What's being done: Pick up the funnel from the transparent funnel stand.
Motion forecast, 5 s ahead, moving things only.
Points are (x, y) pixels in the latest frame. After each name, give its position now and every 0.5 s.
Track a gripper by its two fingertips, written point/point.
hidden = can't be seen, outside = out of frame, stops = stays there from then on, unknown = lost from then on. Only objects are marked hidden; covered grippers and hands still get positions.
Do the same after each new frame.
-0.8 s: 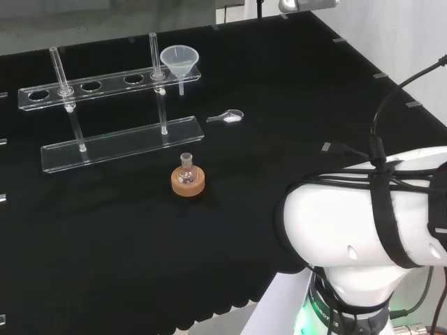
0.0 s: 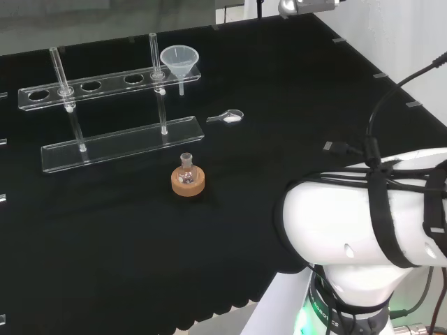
robot gripper: outside outside outside (184, 8)/(186, 0) (178, 21)/(181, 7) (168, 42)/(173, 20) (163, 57)/(168, 29) (164, 66)/(168, 37) (167, 72)/(170, 42) (169, 75)/(171, 44) (170, 77)/(172, 46)

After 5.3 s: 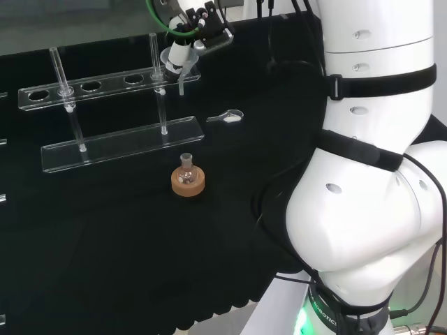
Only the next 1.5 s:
translucent plastic funnel: (180, 63) (180, 63) (180, 65) (178, 53)
robot gripper: (171, 78)/(172, 47) (172, 78)/(173, 49) (175, 76)/(175, 59) (175, 70)/(175, 54)

